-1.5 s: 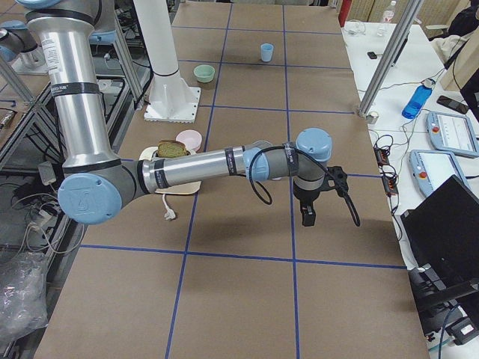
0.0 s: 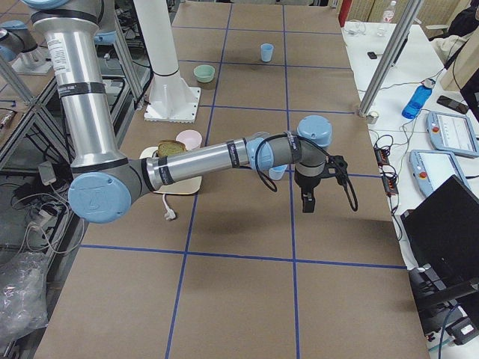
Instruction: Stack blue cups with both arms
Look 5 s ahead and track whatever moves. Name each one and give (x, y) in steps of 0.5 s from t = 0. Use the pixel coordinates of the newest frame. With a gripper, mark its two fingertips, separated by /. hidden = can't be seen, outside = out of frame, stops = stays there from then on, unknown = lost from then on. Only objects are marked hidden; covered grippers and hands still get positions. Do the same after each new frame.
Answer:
light blue cup: (266, 52) (266, 52) (266, 52) (266, 52) (266, 53) (266, 53) (267, 54) (267, 56) (268, 59) (265, 64) (263, 69)
robot's left gripper: outside/(276, 3) (274, 18)/(274, 23) (271, 33)/(271, 39) (269, 42)/(268, 48) (269, 46)/(267, 52) (268, 49)/(267, 53) (269, 52)/(269, 52) (271, 49)/(271, 49) (266, 56)/(266, 57) (262, 63)/(262, 63) (261, 68)/(262, 68)
robot's right gripper: (302, 188)/(306, 211) (300, 173)/(303, 194) (300, 174)/(302, 194) (301, 174)/(303, 195) (301, 171)/(303, 192) (301, 169)/(303, 189) (296, 167)/(297, 187) (290, 161)/(291, 180) (287, 160)/(287, 178) (282, 161)/(283, 179) (280, 162)/(281, 180)

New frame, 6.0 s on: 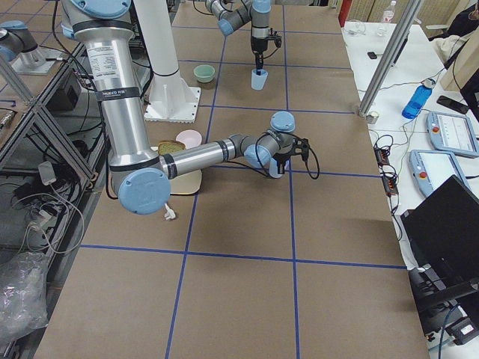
light blue cup: (259, 79) (256, 93) (254, 97) (252, 101) stops
light blue cup: (278, 167) (298, 147) (303, 139) (308, 133) (296, 117) (285, 102) (273, 89) (261, 82) (258, 85) (256, 87) (254, 87)
robot's left gripper: (257, 80)/(257, 81) (255, 90)/(255, 90) (254, 96)/(254, 96) (251, 98)/(251, 98) (253, 88)/(254, 93) (267, 61)/(266, 66) (278, 42)/(276, 47) (280, 35)/(278, 40) stops
robot's right gripper: (283, 168)/(283, 169) (297, 155)/(297, 155) (305, 143)/(305, 144) (306, 141)/(306, 142) (302, 126)/(302, 127) (286, 107)/(286, 108) (270, 90)/(270, 90) (259, 86)/(259, 87) (256, 89)/(255, 90) stops

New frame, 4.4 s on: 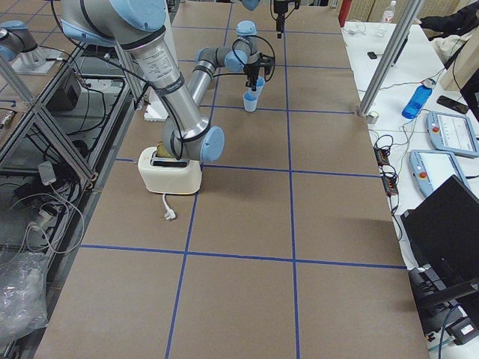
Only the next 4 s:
light blue cup: (256, 87) (255, 87) (253, 89) (252, 93) (251, 97) stops
robot's left gripper: (280, 35)/(278, 40) (280, 35)/(278, 40) (280, 35)/(278, 40) (280, 35)/(278, 40) (283, 28)/(280, 33) (287, 14)/(284, 18) (290, 2)/(287, 6) outside outside
robot's right gripper: (254, 91)/(254, 92) (253, 91)/(253, 92) (253, 91)/(252, 92) (255, 88)/(252, 96) (276, 93)/(274, 106) (303, 125)/(305, 141) (310, 163)/(314, 183) (307, 185)/(310, 207) (310, 201)/(313, 224)

